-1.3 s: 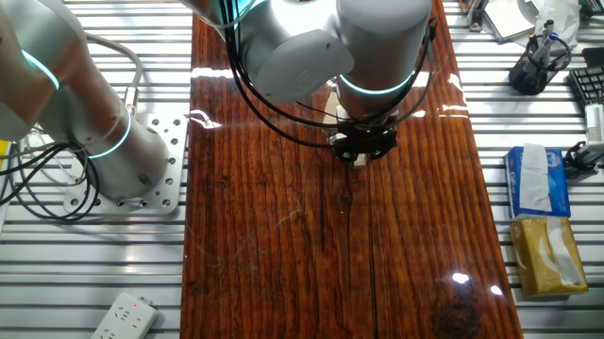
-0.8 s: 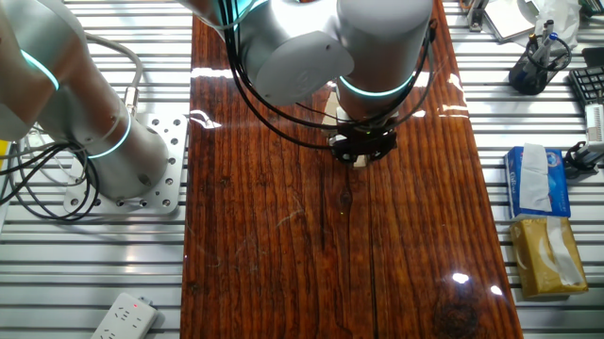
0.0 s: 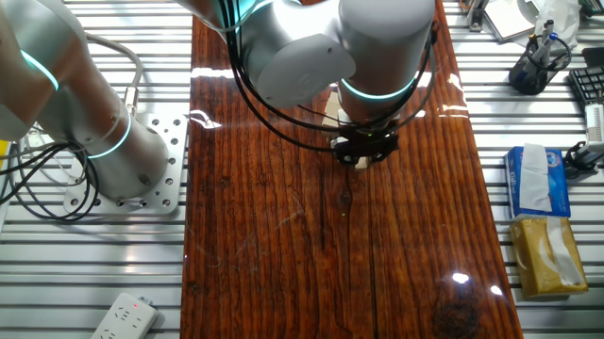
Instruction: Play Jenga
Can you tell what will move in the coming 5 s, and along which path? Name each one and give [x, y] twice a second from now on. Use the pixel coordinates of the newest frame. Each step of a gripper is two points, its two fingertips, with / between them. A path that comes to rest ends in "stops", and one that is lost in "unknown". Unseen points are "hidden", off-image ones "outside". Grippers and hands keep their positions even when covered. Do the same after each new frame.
light wooden Jenga block: [364, 151] [365, 152] [366, 154] [368, 156] [374, 160] [383, 167] [387, 167] [390, 167] [394, 168] [403, 177] [412, 187]
gripper: [355, 167]/[366, 165] [356, 168]/[366, 167] [357, 171]/[368, 170] [360, 173]/[370, 172] [365, 177]/[376, 175] [376, 183]/[386, 182] [378, 184]/[389, 184] [381, 181]/[392, 183] [386, 182]/[397, 184] [383, 181]/[404, 185] [384, 178]/[405, 184]

